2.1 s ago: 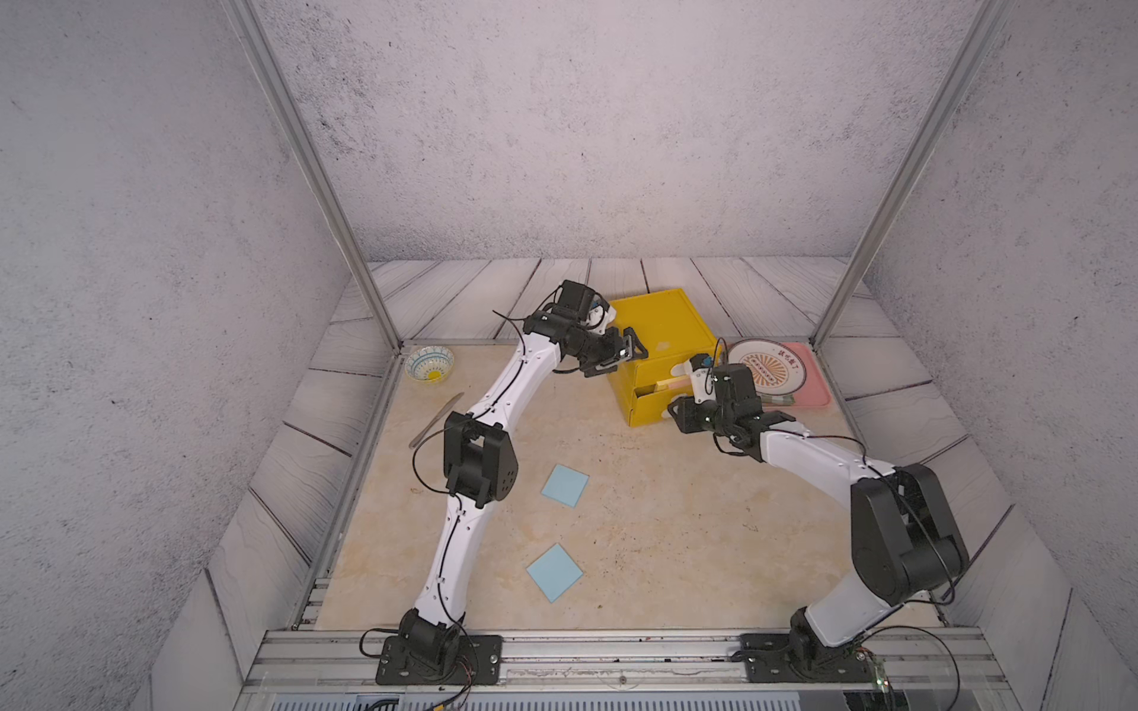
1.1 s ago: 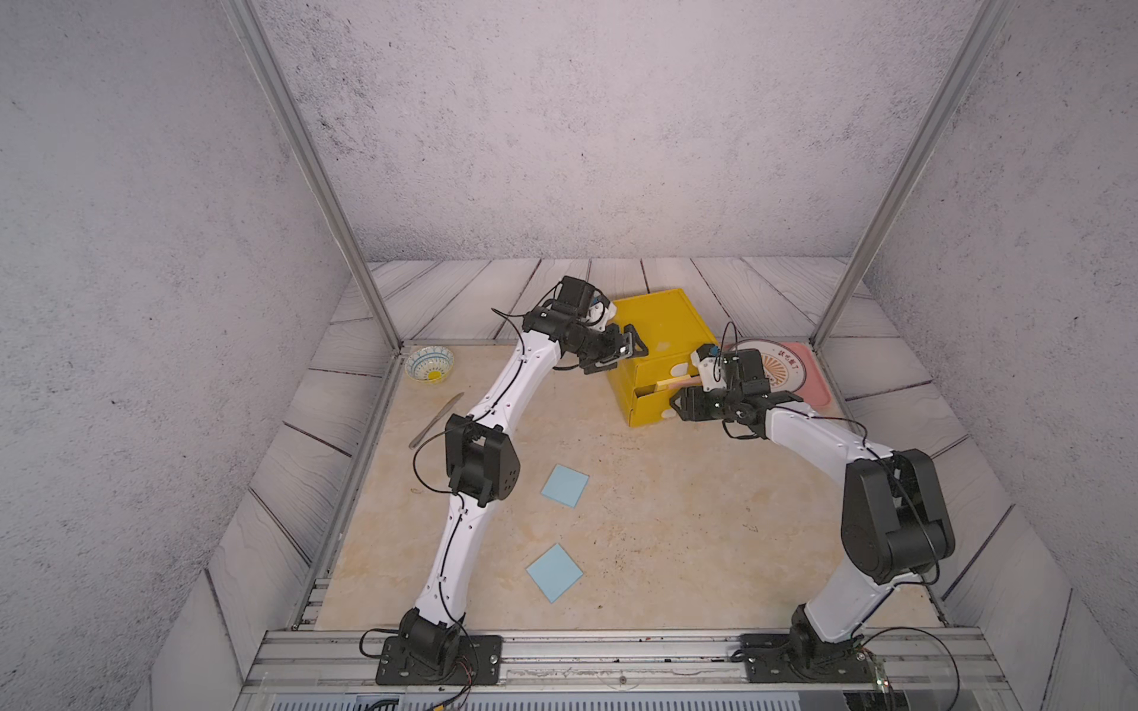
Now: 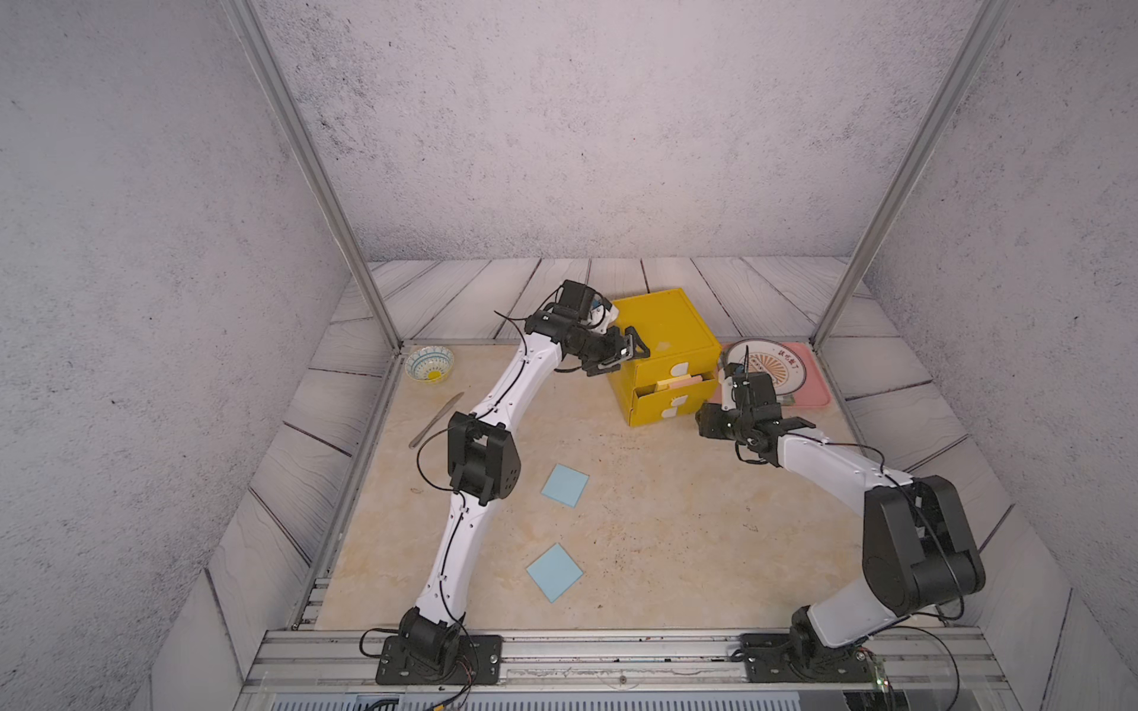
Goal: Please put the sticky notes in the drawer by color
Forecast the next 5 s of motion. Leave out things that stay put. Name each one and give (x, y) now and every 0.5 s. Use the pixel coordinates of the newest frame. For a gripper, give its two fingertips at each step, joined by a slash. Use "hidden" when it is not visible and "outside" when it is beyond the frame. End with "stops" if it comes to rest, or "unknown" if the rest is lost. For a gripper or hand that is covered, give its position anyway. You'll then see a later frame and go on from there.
robot's right gripper: (695, 417)/(718, 419) (675, 396)/(700, 400) (666, 401)/(692, 405) (673, 402)/(701, 406) (703, 415)/(734, 420) (699, 388)/(719, 390) (678, 398)/(679, 398) (688, 400)/(690, 400) (681, 393)/(683, 393) stops

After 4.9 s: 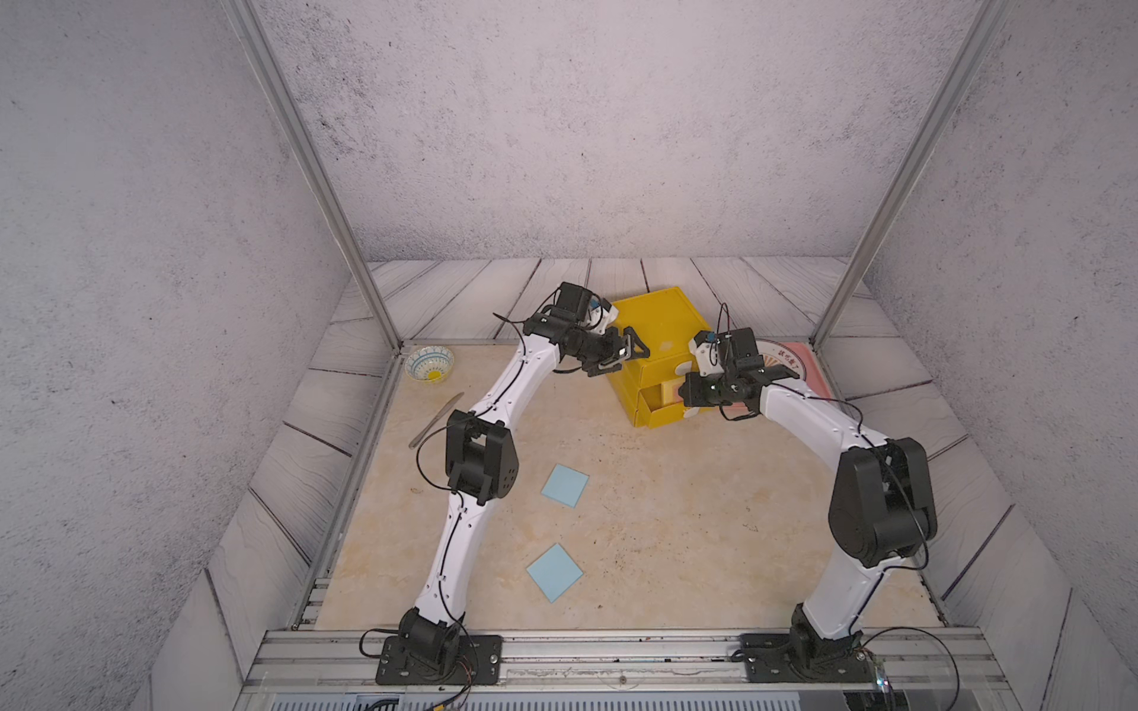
robot's right gripper: (680, 393)/(682, 393) (687, 396)/(689, 396) (695, 423)/(699, 423) (686, 394)/(705, 394) (679, 386)/(695, 387) (682, 394)/(699, 394) (680, 395)/(698, 395) (672, 394)/(690, 394) (679, 406)/(698, 405) (700, 419)/(708, 419) (695, 426)/(701, 426)

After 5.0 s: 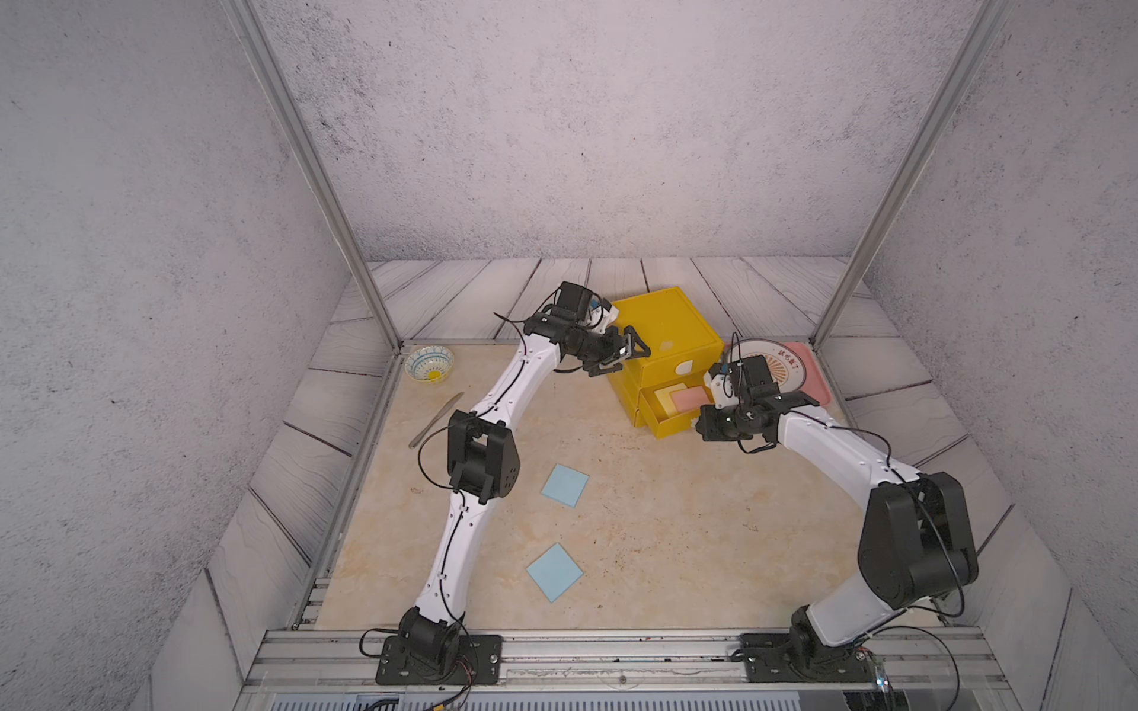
yellow drawer with white tab: (681, 402) (670, 385) (661, 378) stops
robot's left gripper: (620, 367)/(649, 353) (620, 367)/(649, 354) (615, 367)/(644, 354) (598, 356)/(629, 342) (603, 348)/(632, 333) (615, 354)/(637, 343) (612, 355)/(634, 345) stops
robot's right gripper: (696, 428)/(702, 428) (684, 388)/(689, 388) (679, 388)/(690, 389) (669, 421)/(688, 423) (660, 422)/(679, 425) (658, 420)/(678, 424) (655, 418)/(675, 422) (646, 414)/(665, 418) (653, 417)/(666, 420) (670, 419)/(690, 424) (649, 410)/(670, 415)

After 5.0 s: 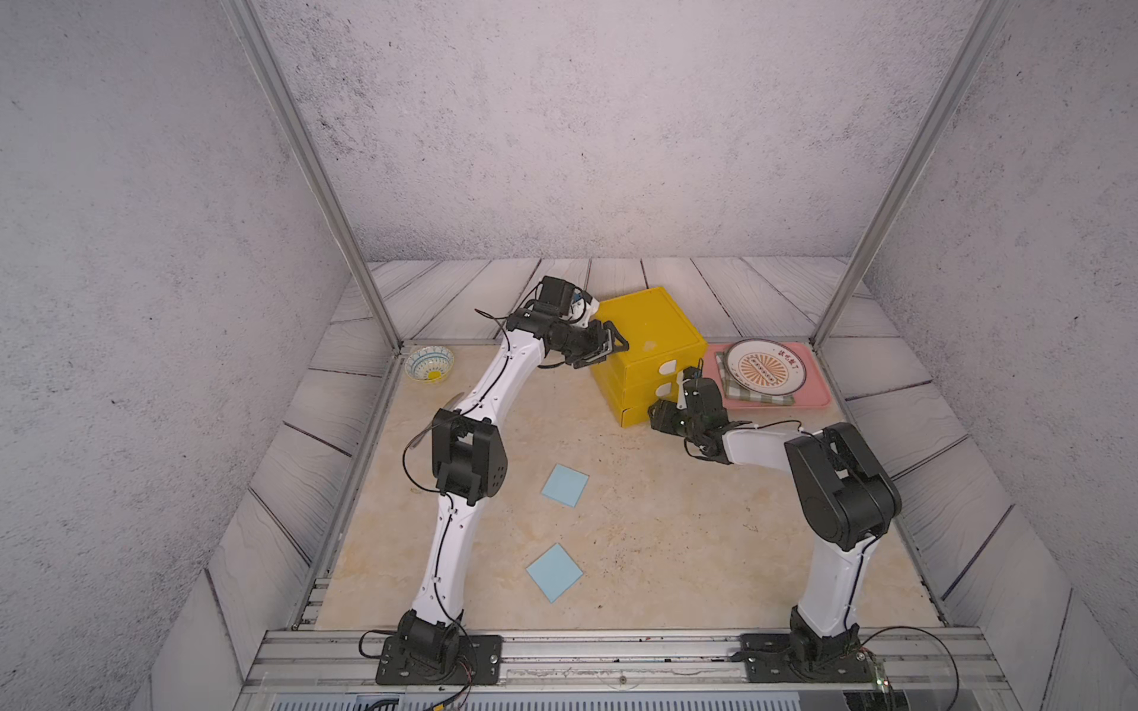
yellow drawer with white tab: (651, 398) (650, 396) (650, 396) (659, 406) (676, 421) stops
light blue sticky note pad: (565, 485) (565, 485) (565, 485) (565, 485) (565, 485) (565, 485) (565, 485) (565, 485) (567, 485) (589, 467) (658, 411)
robot's left gripper: (604, 358)/(627, 347) (604, 358)/(627, 347) (603, 358)/(626, 347) (605, 360)/(628, 349) (605, 360)/(628, 349) (594, 360)/(622, 348) (515, 431)/(546, 413) (492, 511)/(526, 488) (479, 514)/(513, 488) (487, 512)/(519, 486) (505, 491)/(537, 468)
robot's right gripper: (649, 410)/(670, 415) (651, 409)/(673, 415) (654, 409)/(676, 416) (671, 420)/(695, 428) (698, 434)/(724, 443) (679, 428)/(706, 432) (579, 489)/(603, 475) (566, 509)/(591, 481) (561, 506)/(583, 476) (580, 504)/(597, 485) (666, 420)/(692, 412)

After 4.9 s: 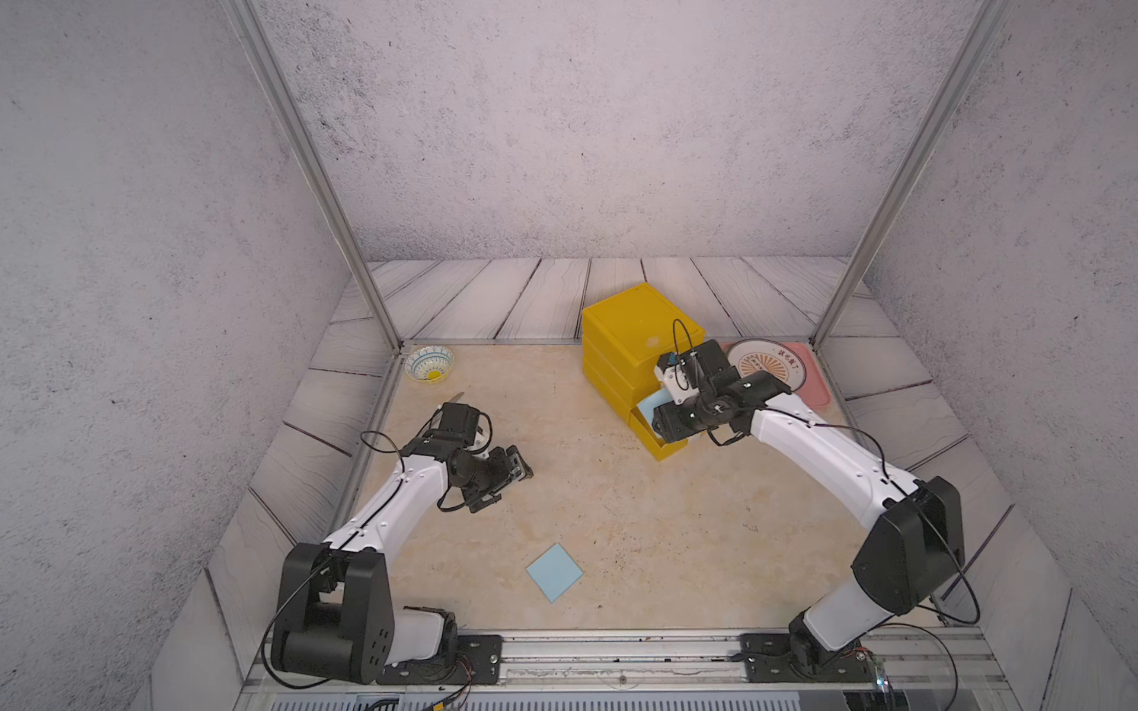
light blue sticky note pad: (555, 572) (555, 572) (555, 572) (555, 572) (555, 572) hidden hidden hidden hidden hidden (681, 398)
robot's left gripper: (500, 497)/(532, 473) (510, 489)/(542, 468) (512, 490)/(544, 469) (506, 487)/(539, 464) (473, 493)/(504, 462) (464, 496)/(494, 464) (465, 498)/(495, 466) (466, 498)/(496, 466) (465, 499)/(496, 467) (466, 495)/(496, 464) (489, 458)/(518, 432)
robot's right gripper: (652, 429)/(677, 419) (663, 420)/(690, 415) (659, 421)/(691, 414) (612, 502)/(643, 482) (552, 595)/(584, 556) (537, 599)/(570, 558) (536, 597)/(569, 559) (546, 588)/(581, 549) (539, 591)/(573, 554) (576, 569)/(601, 545) (666, 411)/(698, 407)

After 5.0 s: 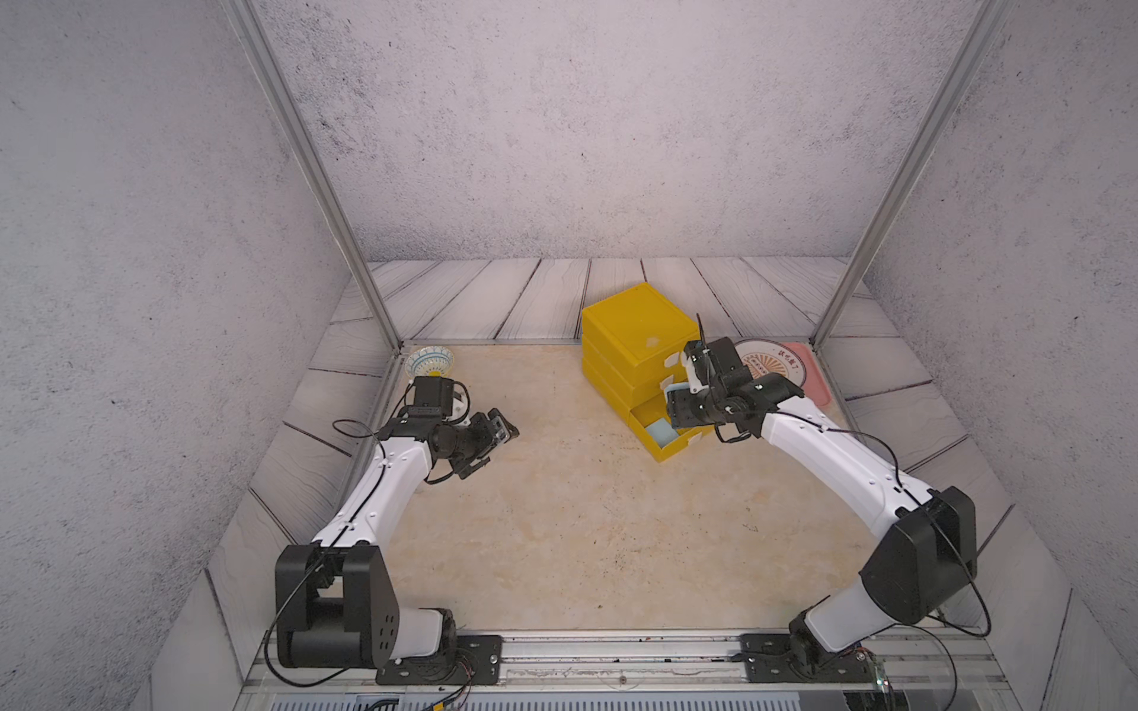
yellow drawer cabinet: (642, 350) (642, 350) (642, 350) (642, 350) (642, 350) (642, 351) (642, 353) (641, 364) (635, 371) (622, 371) (615, 371)
yellow drawer with white tab: (676, 421) (676, 421) (677, 424) (677, 425) (677, 425) (678, 423) (674, 417) (658, 404) (642, 405) hidden hidden
light blue sticky note pad: (681, 398) (684, 410) (678, 422) (679, 428) (681, 428) (682, 425) (680, 419) (669, 407) hidden hidden hidden
robot's left gripper: (489, 458)/(518, 432) (510, 421)/(540, 398) (532, 330)/(561, 308) (545, 359)/(564, 340) (560, 355)/(573, 338) (582, 353)/(593, 338) (587, 356)/(598, 340) (590, 370)/(602, 354) (577, 397)/(590, 379) (560, 401)/(576, 381) (532, 401)/(551, 379)
robot's right gripper: (666, 411)/(698, 407) (665, 409)/(697, 406) (663, 419)/(698, 416) (685, 431)/(714, 432) (699, 459)/(714, 461) (709, 460)/(723, 464) (707, 431)/(720, 436) (686, 403)/(695, 408) (669, 409)/(678, 415) (638, 452)/(650, 456) (663, 412)/(675, 415)

